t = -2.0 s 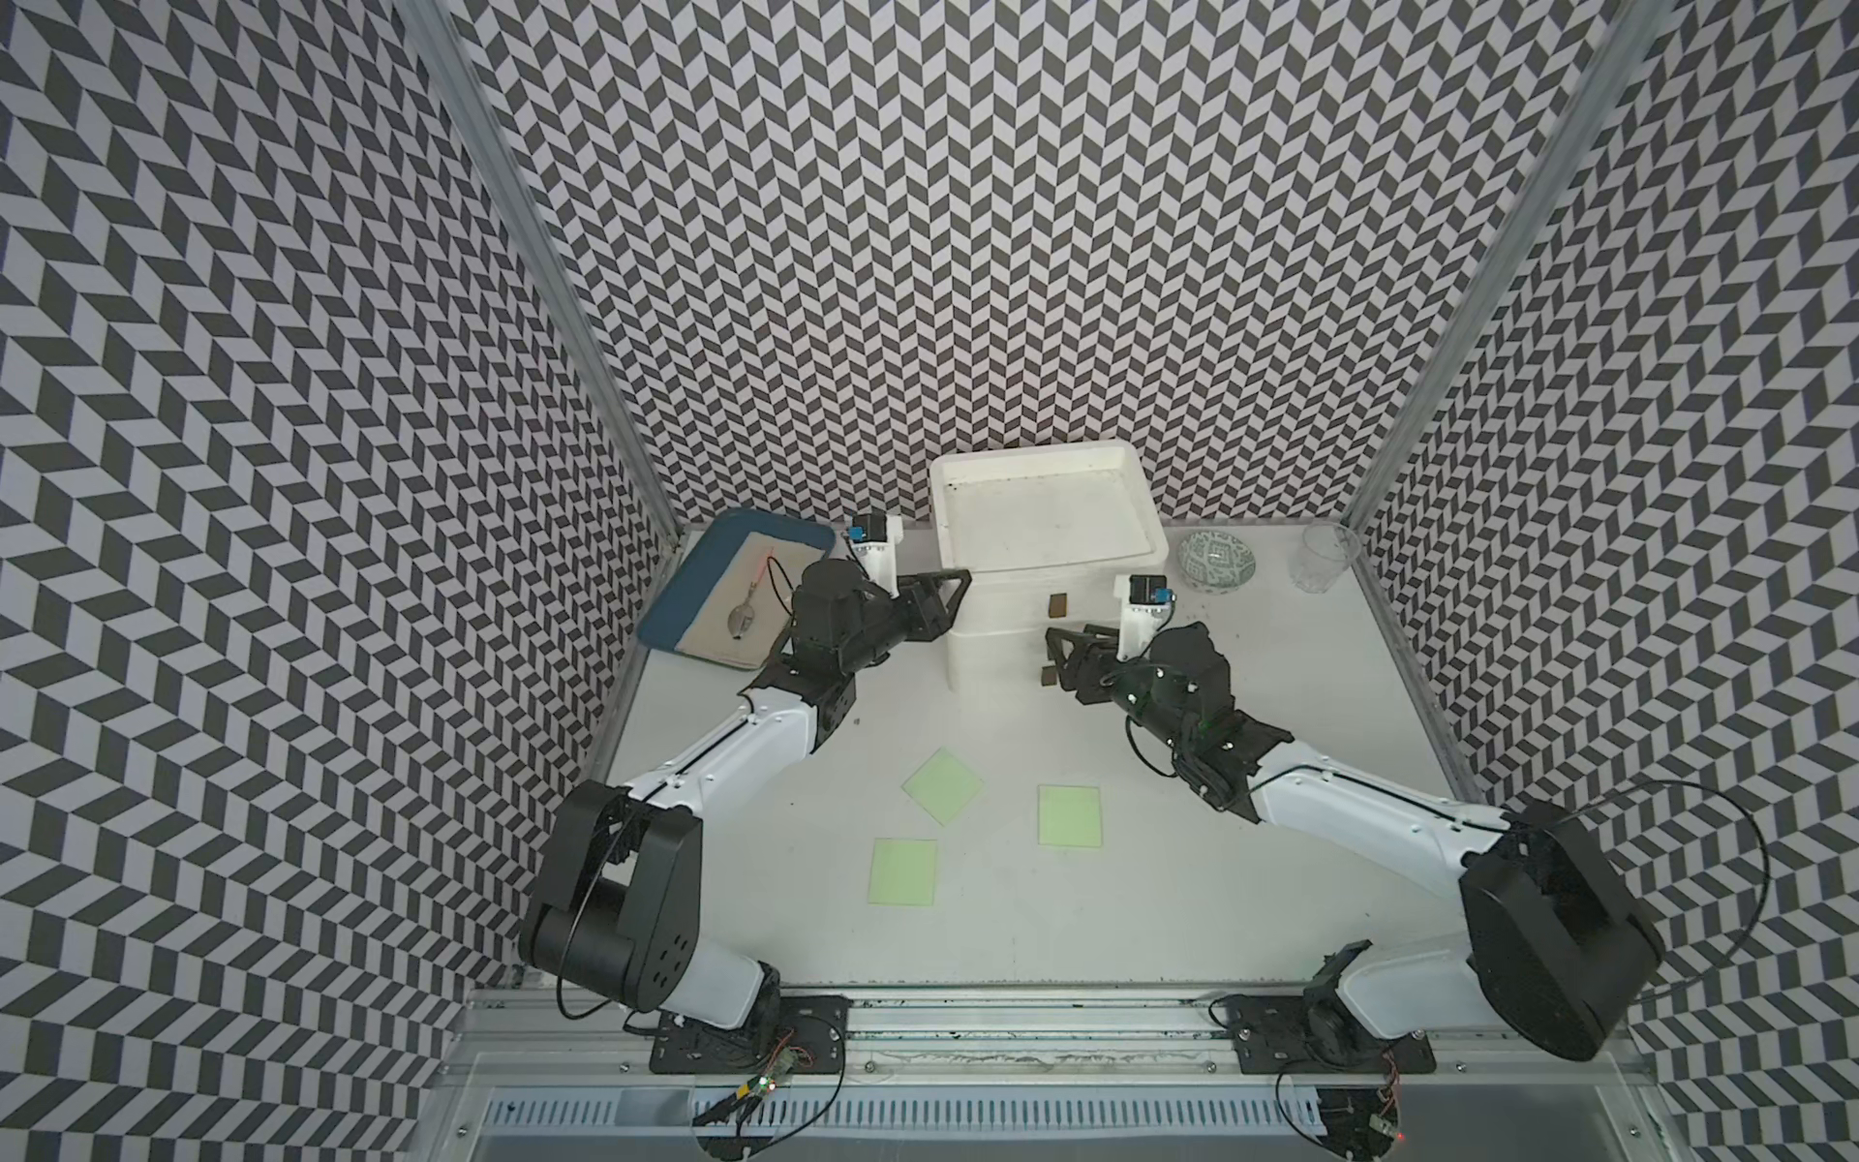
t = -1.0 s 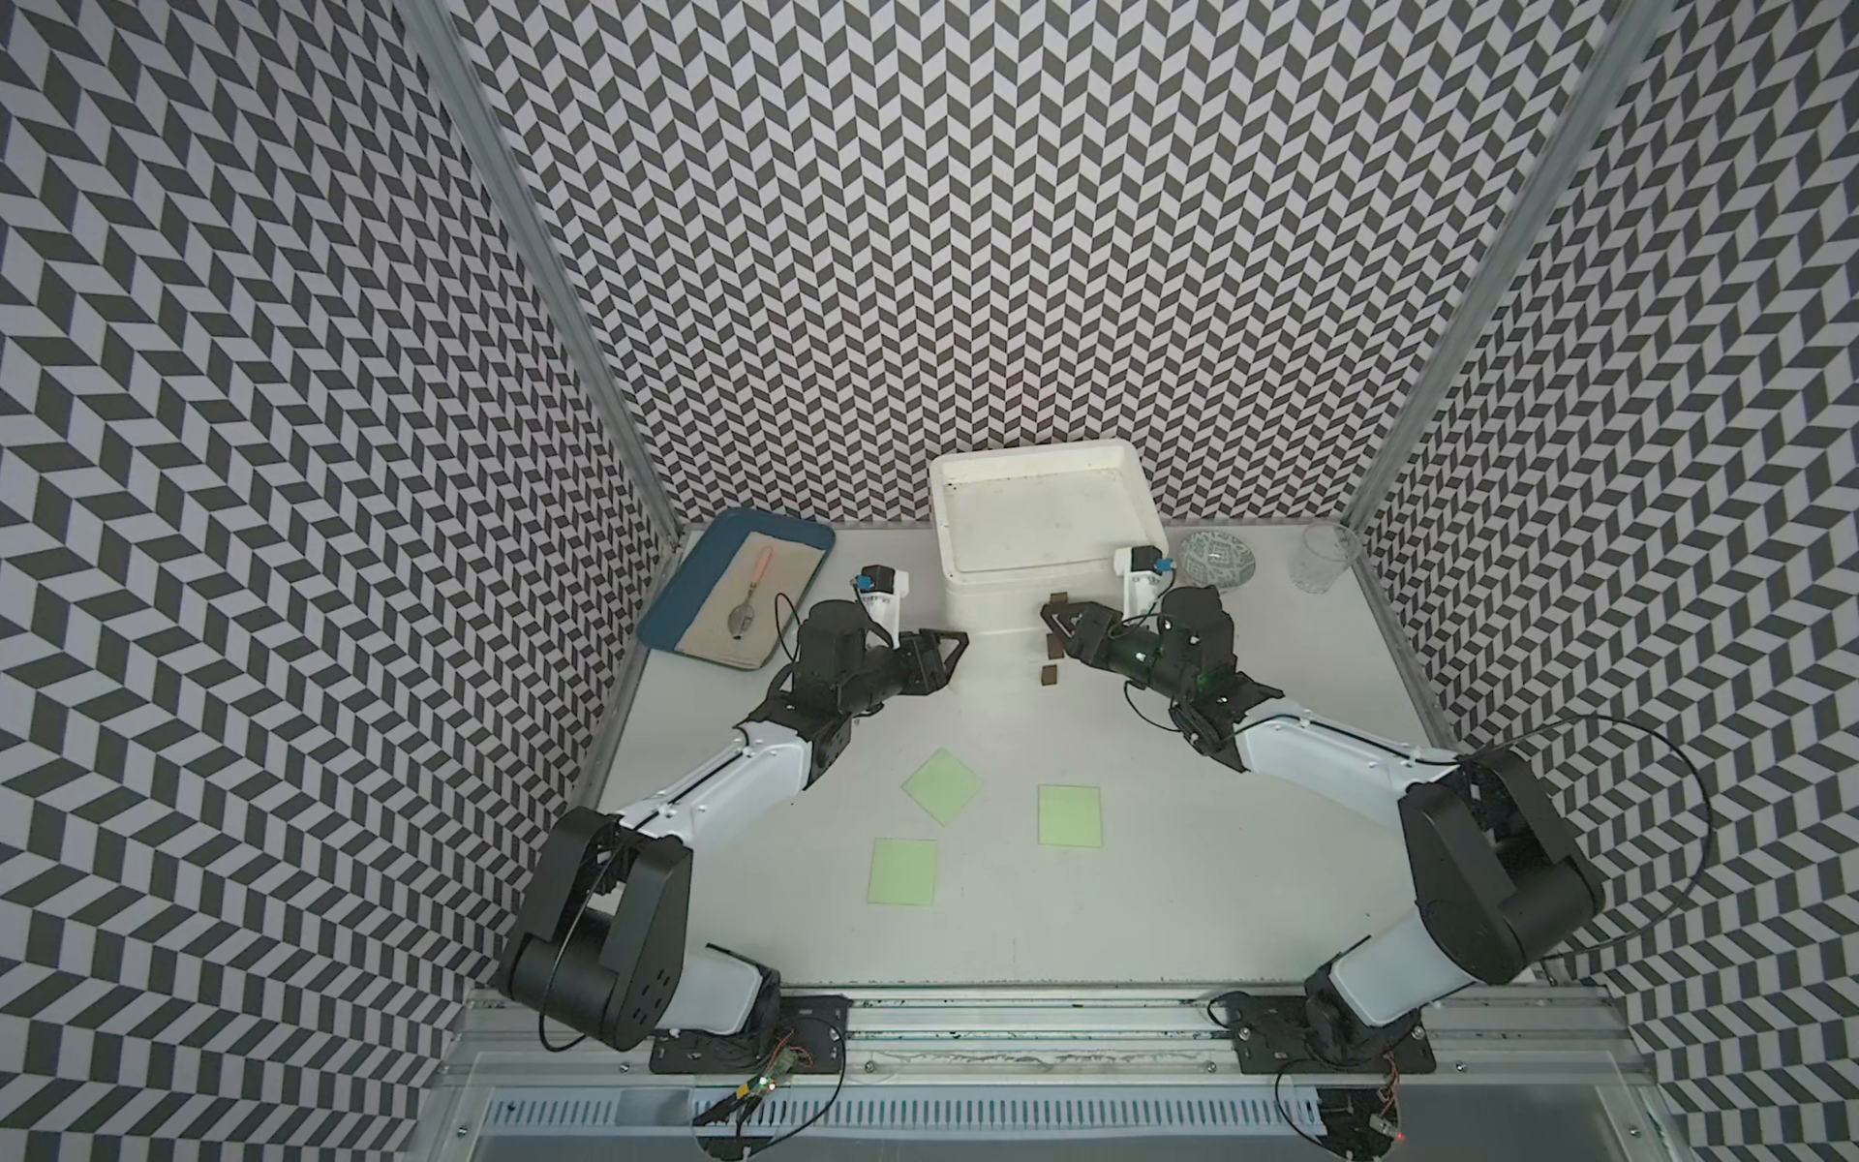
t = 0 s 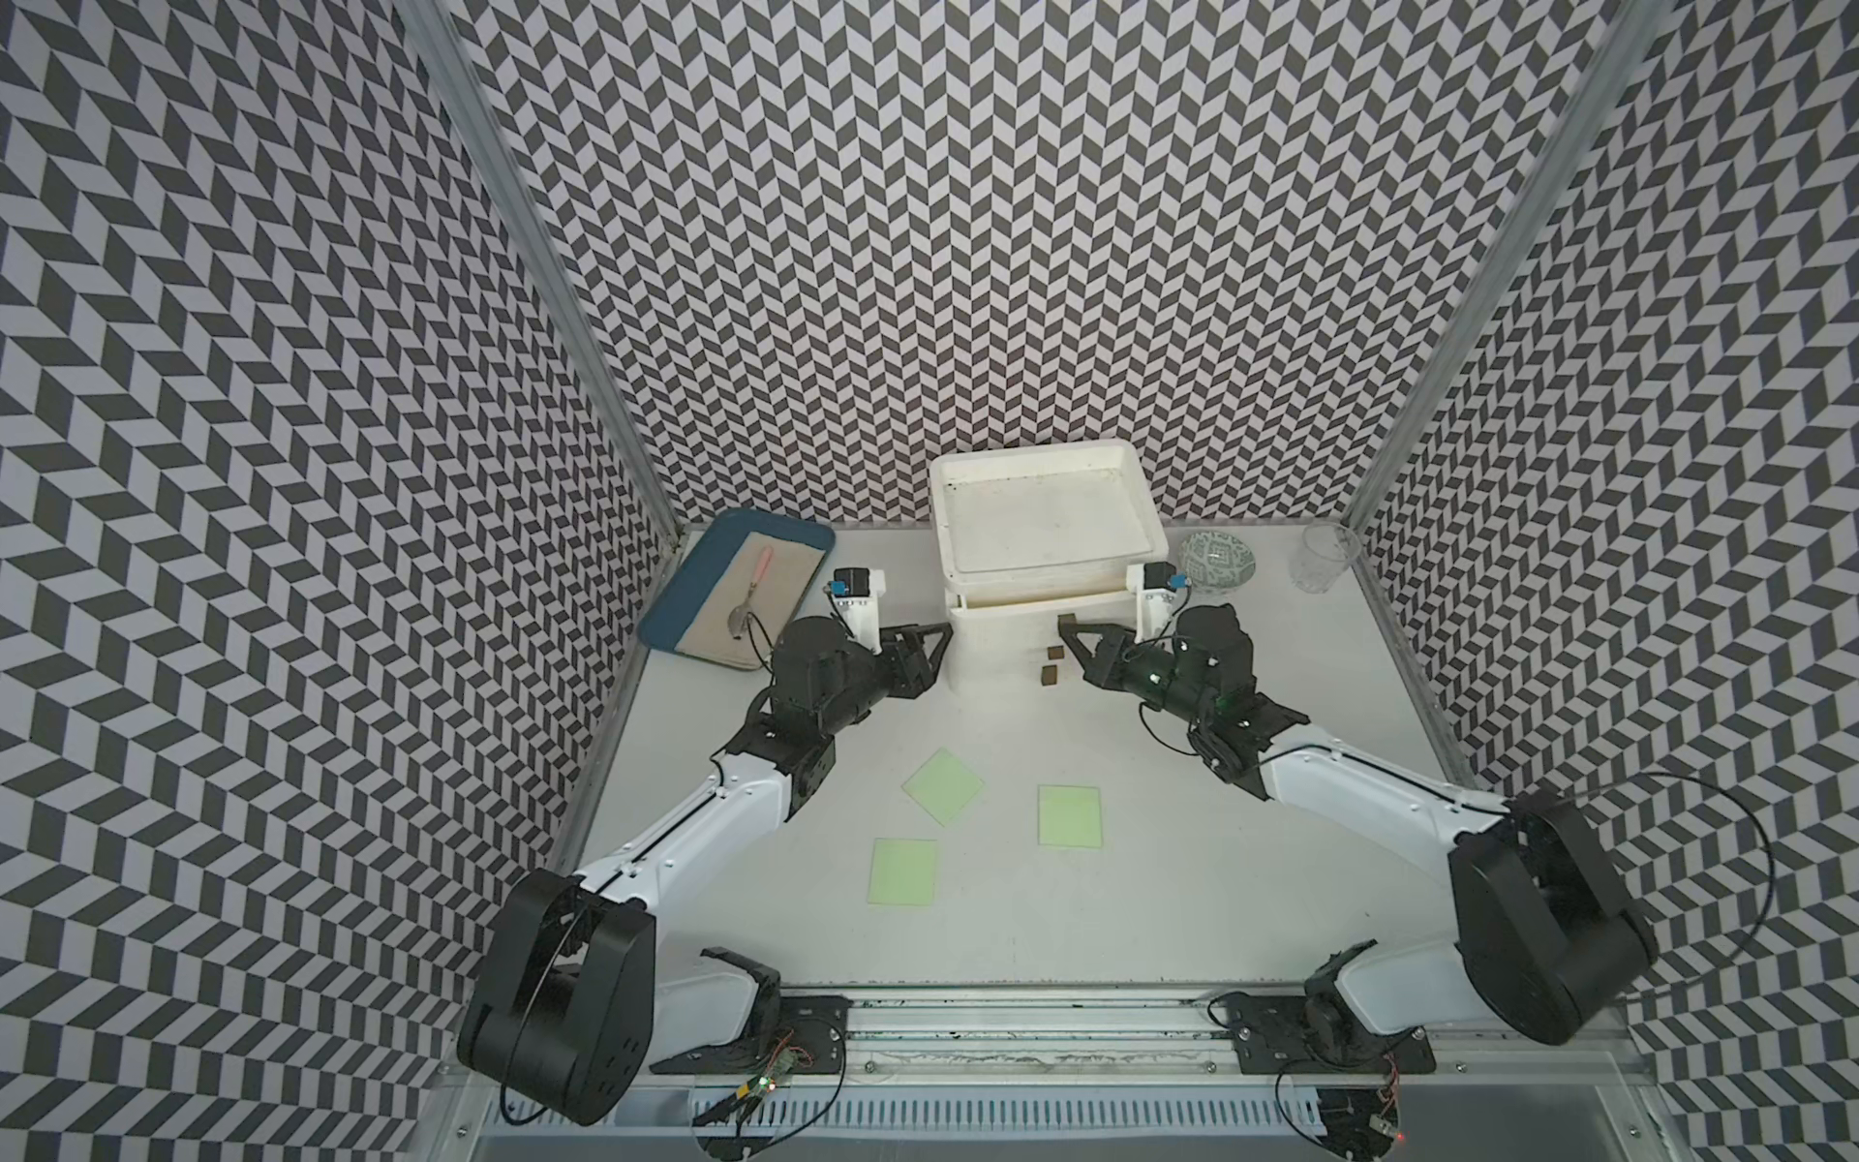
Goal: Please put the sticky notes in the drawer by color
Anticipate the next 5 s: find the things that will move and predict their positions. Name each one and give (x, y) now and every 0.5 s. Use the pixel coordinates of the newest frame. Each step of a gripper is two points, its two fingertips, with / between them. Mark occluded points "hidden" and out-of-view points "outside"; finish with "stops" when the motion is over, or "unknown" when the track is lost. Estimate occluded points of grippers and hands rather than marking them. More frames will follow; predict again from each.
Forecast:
white drawer with brown handle: (1057, 604) (1057, 623) (1057, 641) (1057, 659) (1051, 662) (1051, 662) (1051, 662) (1051, 662) (1051, 662) (1055, 657) (1069, 636)
robot's left gripper: (921, 629)/(951, 629) (913, 621)/(944, 621) (912, 623)/(944, 623) (921, 626)/(952, 626) (917, 626)/(949, 627) (890, 672)/(926, 669) (883, 687)/(919, 683) stops
robot's right gripper: (1061, 629)/(1063, 630) (1069, 704)/(1071, 704) (1068, 719)/(1070, 719) (1053, 728)/(1055, 728) (1044, 750)/(1076, 744) (1042, 845)/(1110, 824) (1037, 843)/(1110, 828) (1048, 839)/(1103, 829) (1048, 837)/(1101, 826) (1033, 802)/(1093, 793) (1039, 776)/(1095, 768)

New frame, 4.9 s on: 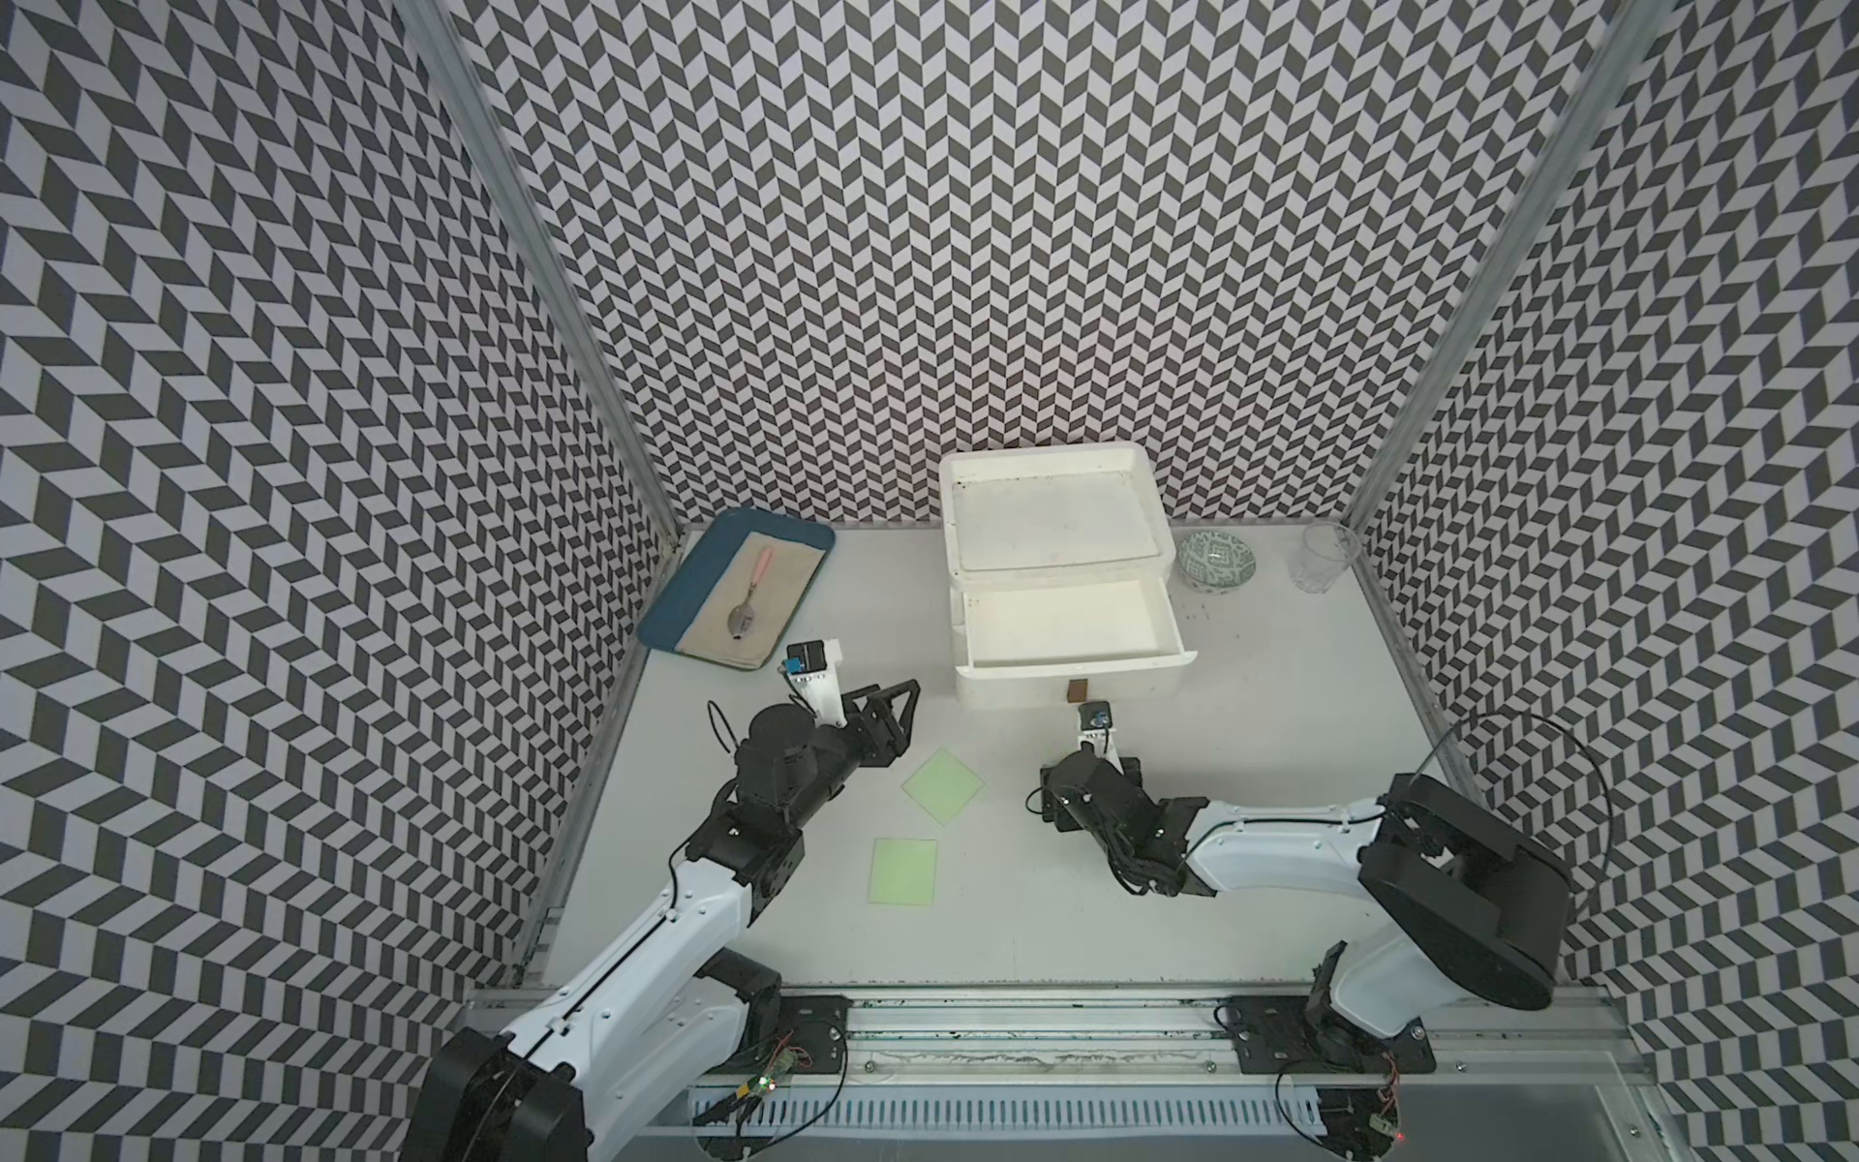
green sticky note pad: hidden hidden (1028, 837) (1031, 837) (1027, 800) (1023, 763) (1098, 604) (1090, 624) (1083, 639) stops
robot's left gripper: (881, 689)/(917, 686) (880, 688)/(917, 685) (880, 688)/(917, 685) (880, 687)/(916, 684) (879, 687)/(916, 684) (884, 697)/(921, 693) (884, 700)/(921, 696) (883, 701)/(921, 697) (883, 716)/(922, 708) (899, 761)/(943, 748) (875, 859)/(950, 850)
robot's right gripper: (1045, 769)/(1101, 763) (1024, 798)/(1077, 786) (999, 861)/(1057, 831) (1006, 870)/(1069, 831) (1004, 860)/(1047, 832) (1008, 810)/(1051, 781) (1075, 629)/(1126, 623) (1068, 618)/(1136, 612) (1071, 643)/(1137, 628) (1104, 692)/(1169, 671) (1115, 695)/(1180, 676)

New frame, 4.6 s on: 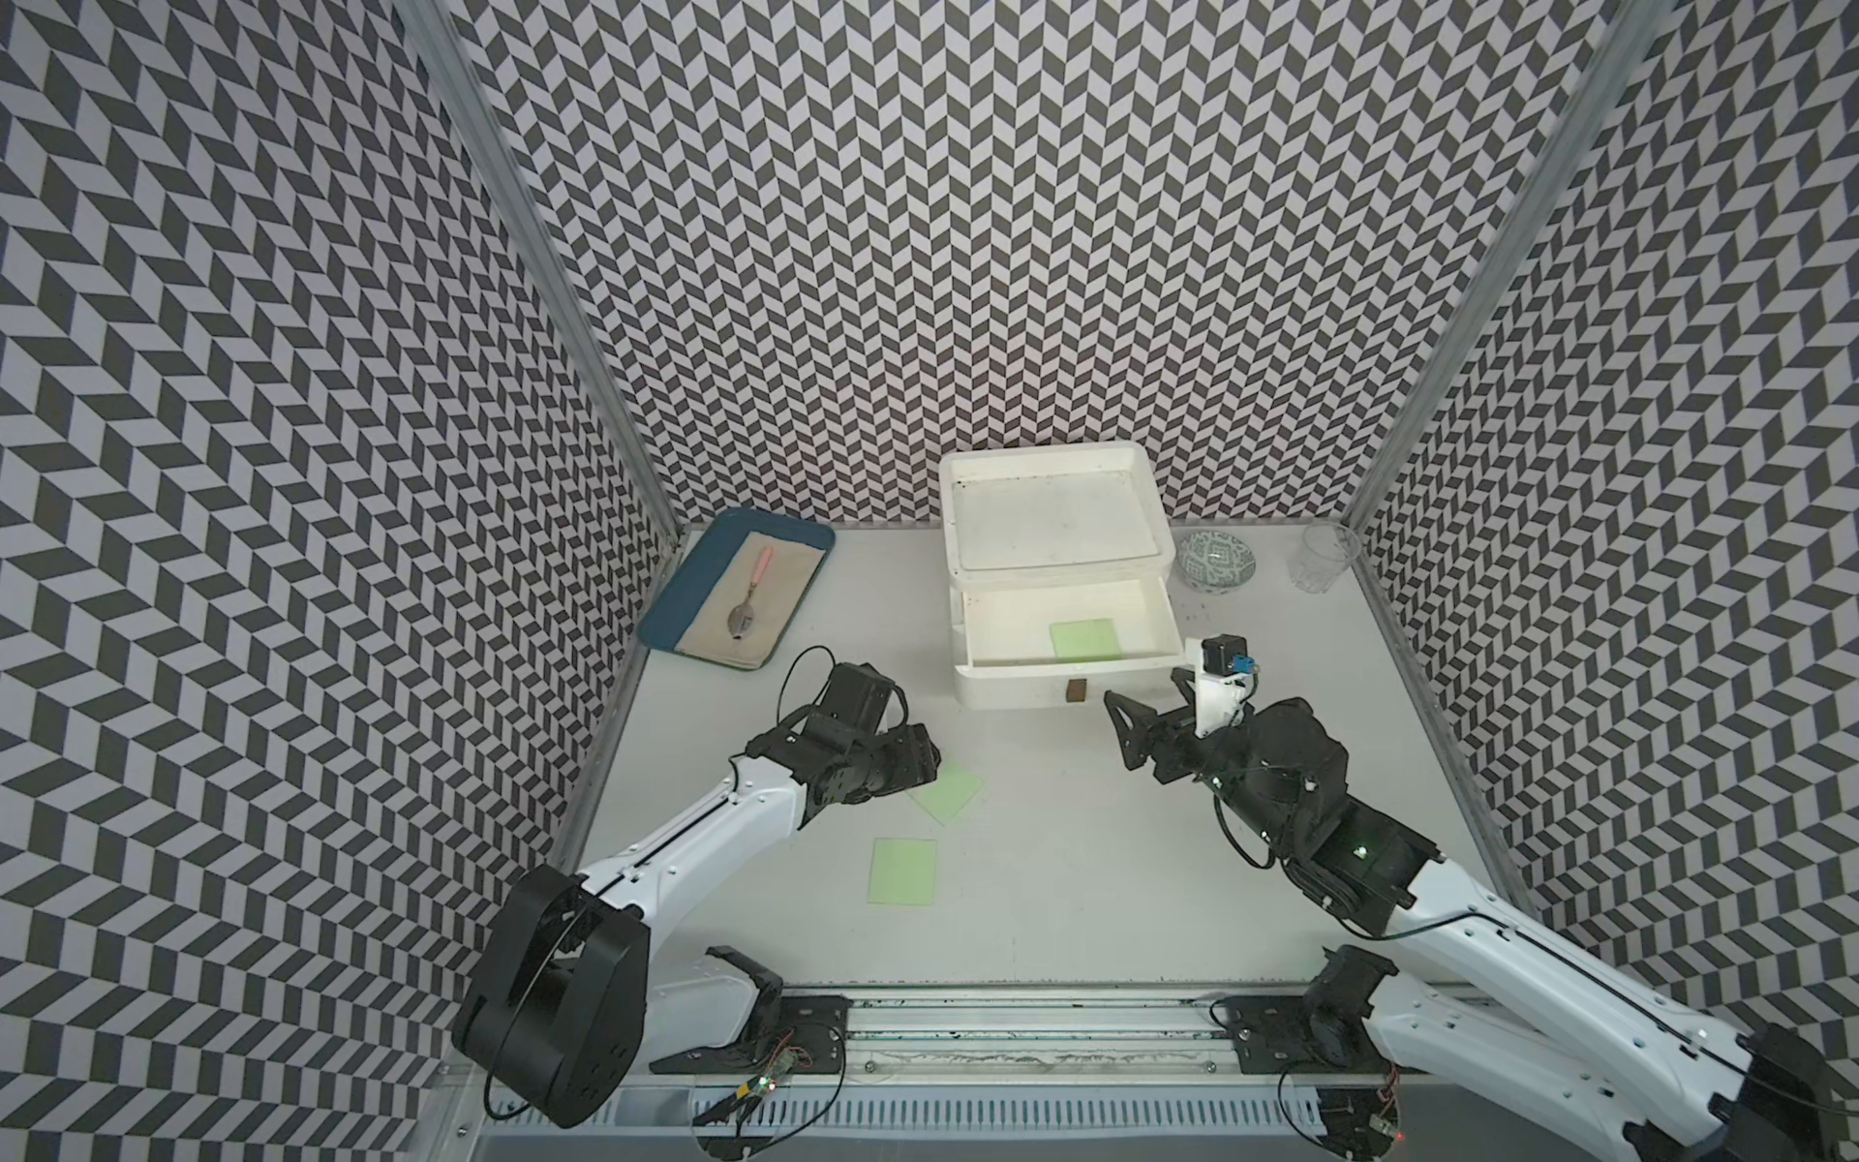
robot's left gripper: (893, 773)/(939, 759) (860, 877)/(938, 868) (850, 894)/(927, 890) (874, 883)/(948, 886) (890, 866)/(964, 869) (888, 876)/(946, 879) (915, 823)/(973, 829) (939, 692)/(1005, 700) (996, 594)/(1057, 604) (1004, 602)/(1071, 615) (935, 632)/(1013, 639)

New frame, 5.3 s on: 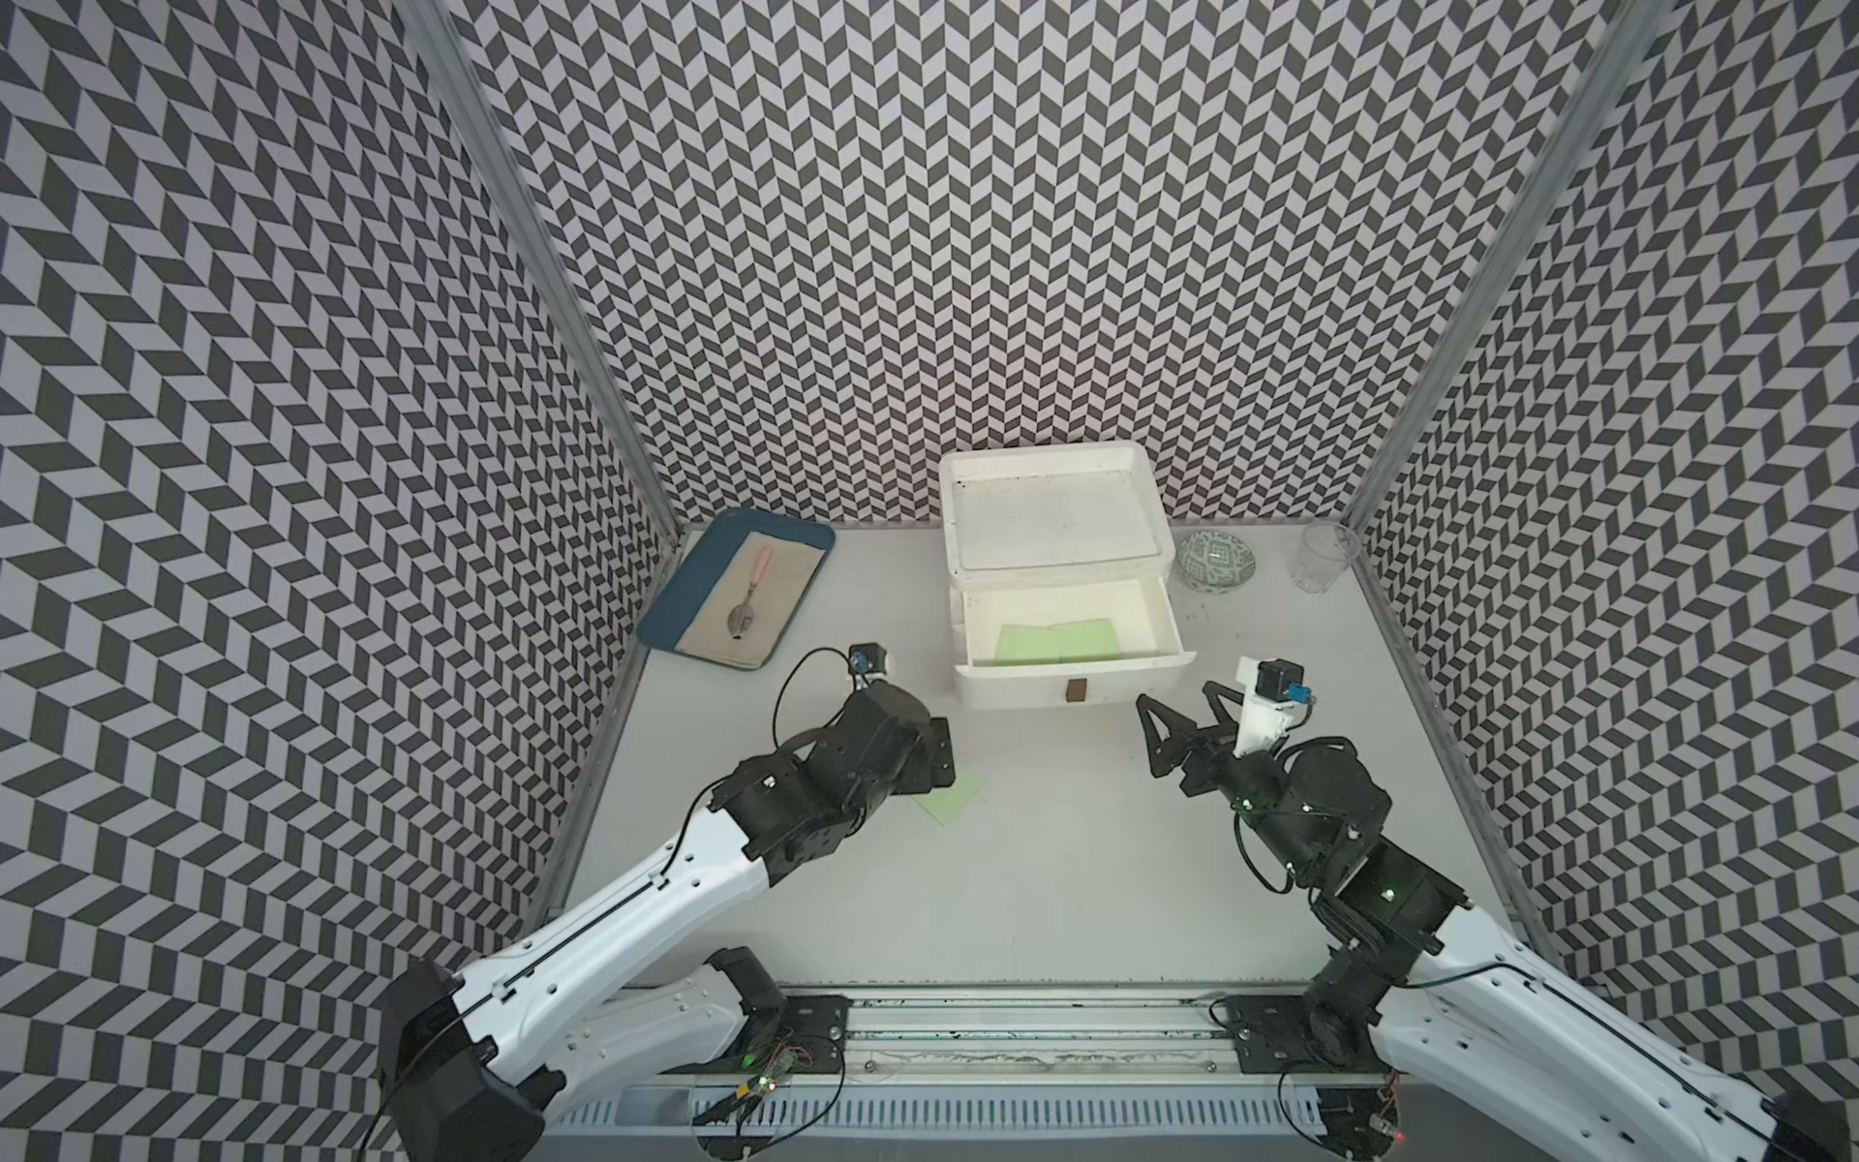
green sticky note pad: (941, 784) (941, 784) (941, 784) (936, 785) (914, 789) (904, 802) stops
robot's left gripper: (871, 736)/(945, 730) (896, 781)/(960, 768) (905, 786)/(966, 770) (887, 787)/(946, 777) (869, 797)/(925, 784) (838, 807)/(902, 790) (854, 802)/(927, 791) (857, 797)/(931, 805) (853, 806)/(924, 816) (860, 798)/(929, 809) (872, 796)/(925, 804)

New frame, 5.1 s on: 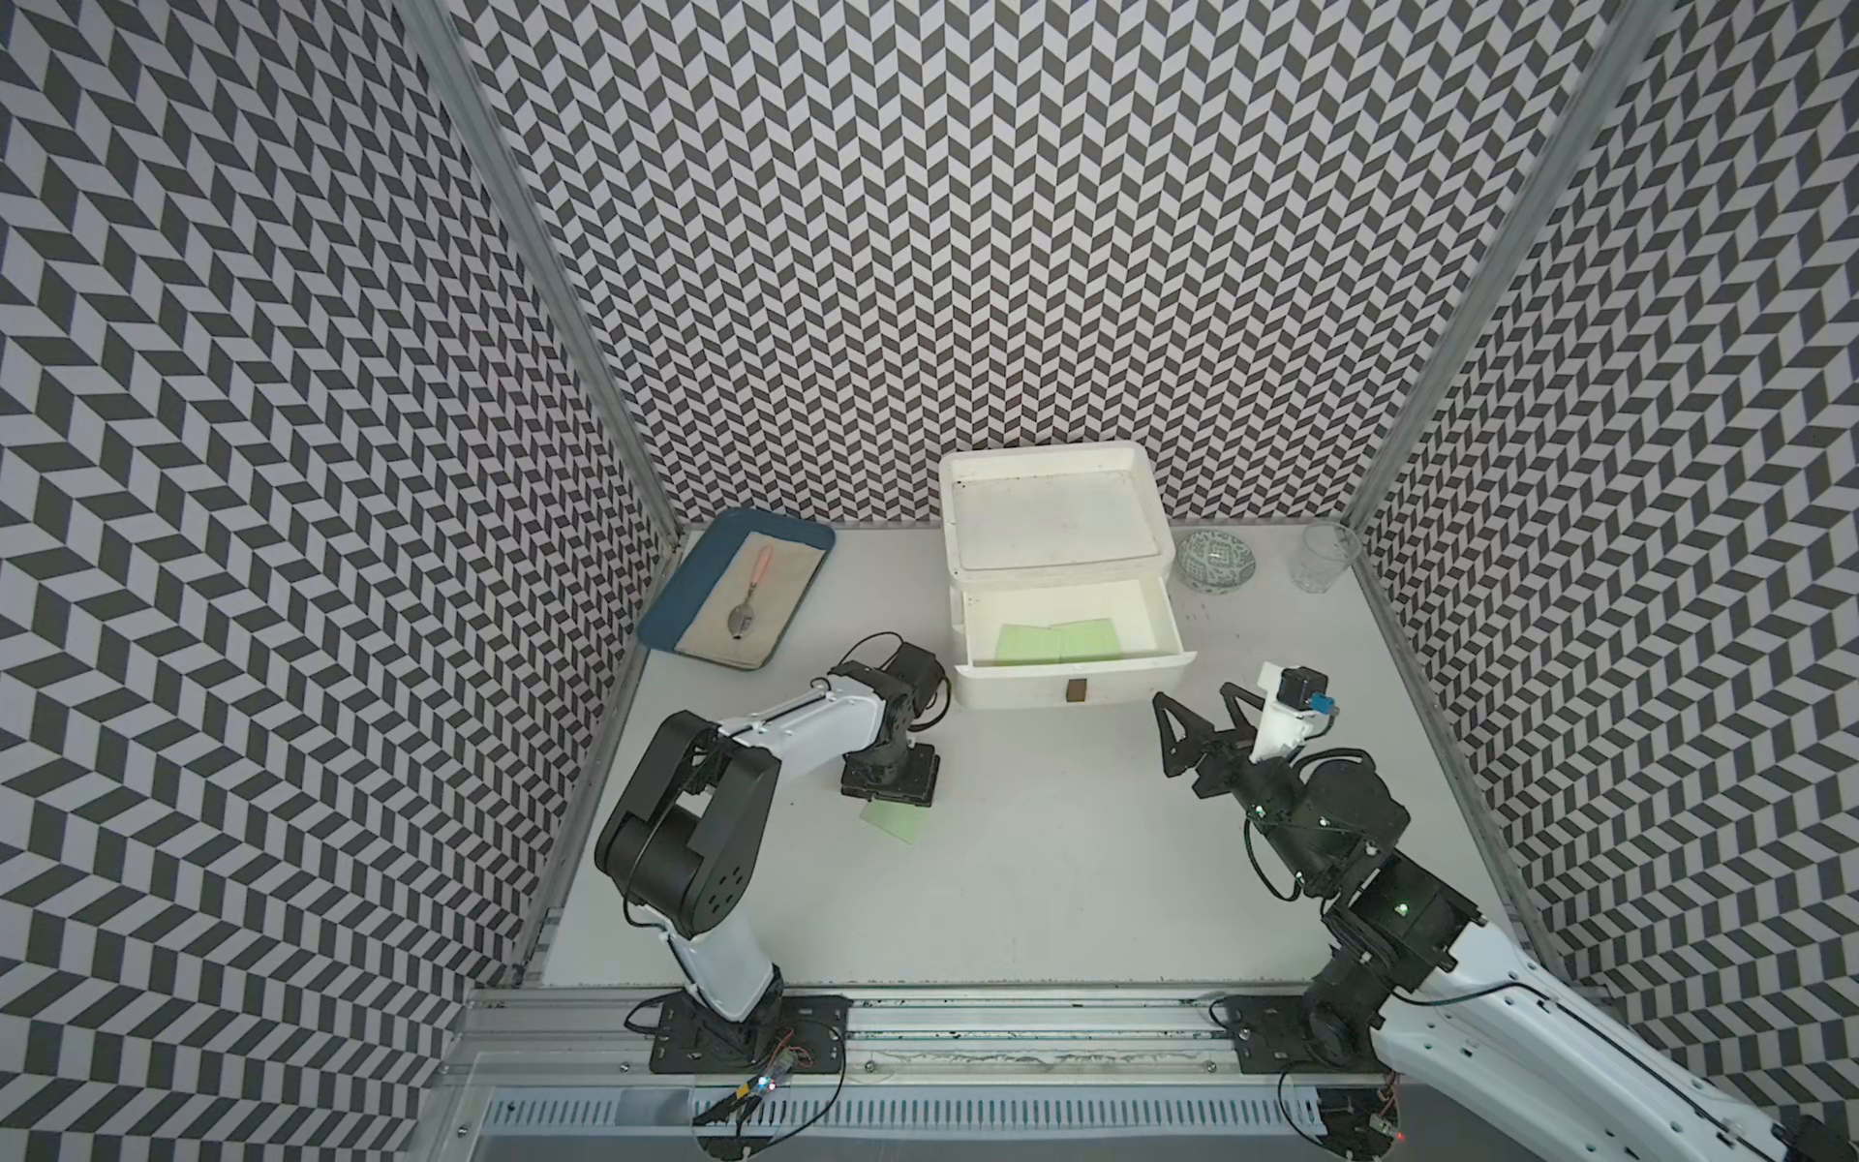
green sticky note pad: (898, 808) (898, 802) (898, 802) (898, 802) (895, 784) hidden hidden hidden hidden (1075, 613) (1075, 613)
robot's left gripper: (872, 795)/(920, 801) (852, 785)/(920, 793) (863, 789)/(934, 802) (864, 804)/(932, 818) (862, 778)/(912, 786) (893, 555)/(955, 555) (1042, 605)/(1101, 619) (1046, 595)/(1109, 607) (1020, 582)/(1100, 594) (979, 521)/(1053, 528) (986, 509)/(1052, 513)
robot's right gripper: (1159, 695)/(1223, 687) (1159, 695)/(1223, 688) (1158, 696)/(1223, 688) (1159, 695)/(1224, 688) (1161, 695)/(1226, 688) (1160, 695)/(1226, 688) (1160, 695)/(1226, 688) (1160, 695)/(1226, 688) (1160, 695)/(1225, 688) (1136, 702)/(1200, 694) (1095, 649)/(1157, 641)

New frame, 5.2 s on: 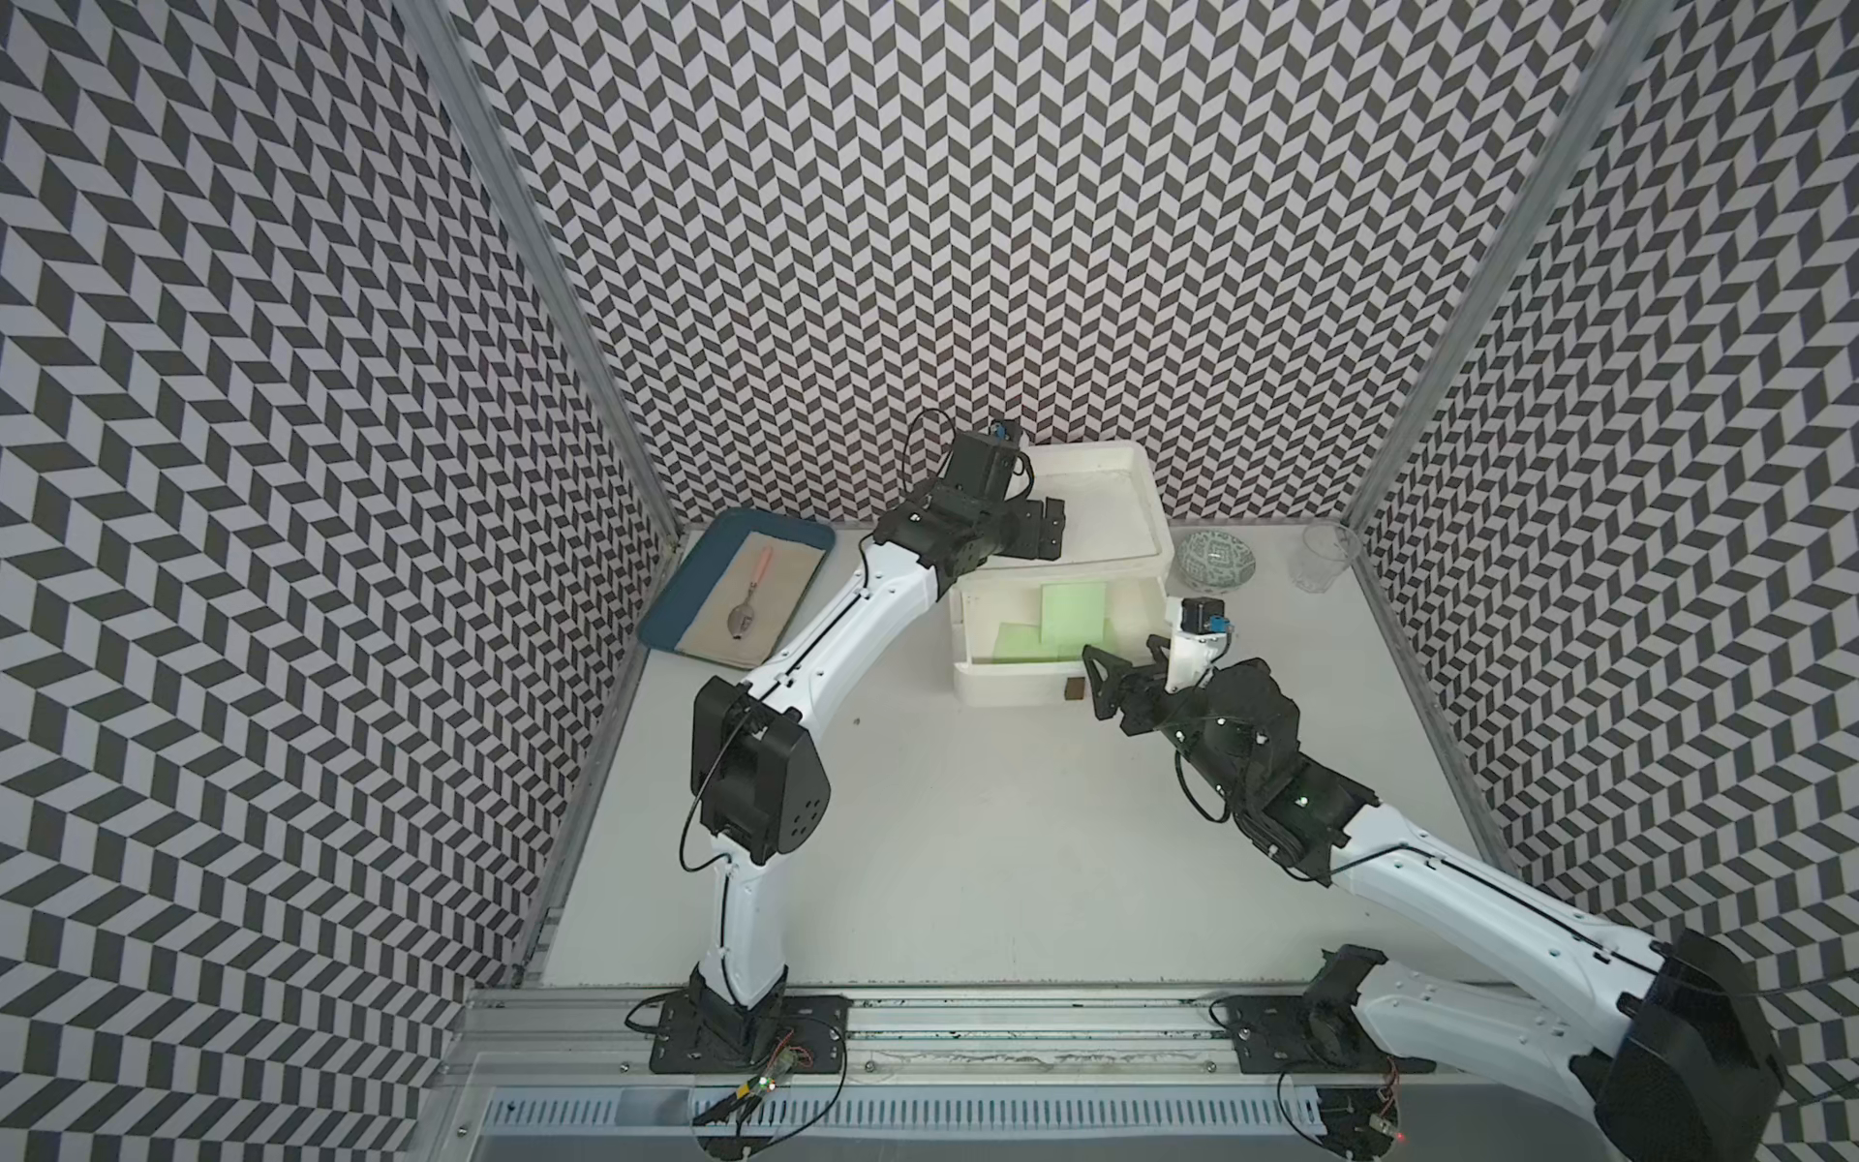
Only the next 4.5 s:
white drawer with brown handle: (1069, 636) (1069, 636) (1069, 636) (1069, 636) (1069, 636) (1069, 636) (1065, 623) (1061, 602) stops
robot's left gripper: (993, 514)/(1059, 520) (999, 515)/(1064, 521) (993, 517)/(1058, 522) (988, 512)/(1053, 517) (989, 510)/(1054, 514) (995, 508)/(1059, 513) (994, 508)/(1058, 513) (994, 509)/(1058, 514) (992, 514)/(1056, 518) (907, 560)/(980, 561)
robot's right gripper: (1087, 648)/(1148, 641) (1070, 611)/(1133, 604) (1070, 587)/(1101, 584) (1058, 596)/(1086, 593) (1084, 647)/(1112, 636) (1063, 719)/(1091, 709) (1049, 667)/(1079, 662) (1042, 625)/(1071, 624) (1033, 606)/(1062, 606) (1077, 589)/(1130, 584)

